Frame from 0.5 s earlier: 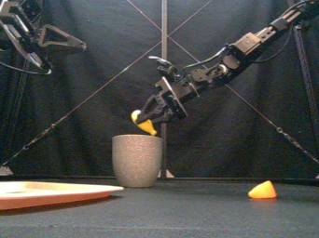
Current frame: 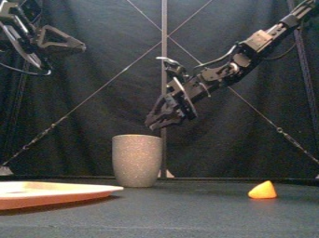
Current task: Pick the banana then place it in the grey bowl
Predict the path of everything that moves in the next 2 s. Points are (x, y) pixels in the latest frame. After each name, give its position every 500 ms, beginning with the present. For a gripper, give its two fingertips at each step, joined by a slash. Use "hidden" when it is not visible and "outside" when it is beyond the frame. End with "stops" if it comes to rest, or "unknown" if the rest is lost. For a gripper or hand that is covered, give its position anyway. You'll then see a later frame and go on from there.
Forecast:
right gripper: (146, 124)/(152, 128) (168, 100)/(171, 107) (190, 77)/(190, 85) (195, 72)/(194, 81) (196, 73)/(195, 82)

